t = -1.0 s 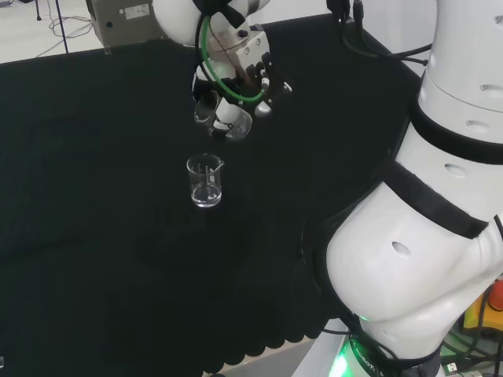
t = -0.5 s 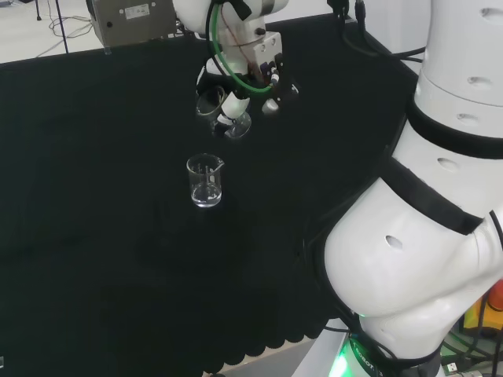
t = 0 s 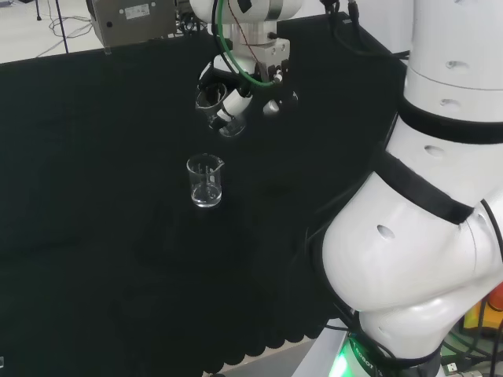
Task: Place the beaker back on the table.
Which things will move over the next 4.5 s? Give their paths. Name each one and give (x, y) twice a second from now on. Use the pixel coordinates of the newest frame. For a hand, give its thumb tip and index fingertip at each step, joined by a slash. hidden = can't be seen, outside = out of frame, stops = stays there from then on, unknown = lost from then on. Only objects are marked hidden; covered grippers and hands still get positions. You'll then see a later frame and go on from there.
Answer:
clear glass beaker: (221, 111) (216, 115) (212, 120) (206, 125) (204, 128) (206, 131) (209, 132) (215, 132) stops
five-fingered robot hand: (214, 126)/(200, 91) (209, 129)/(196, 97) (204, 131)/(193, 103) (199, 136)/(189, 110) (197, 138)/(188, 113) (199, 140)/(190, 116) (203, 142)/(193, 116) (211, 143)/(199, 111) (215, 137)/(196, 103) (215, 121)/(196, 80)

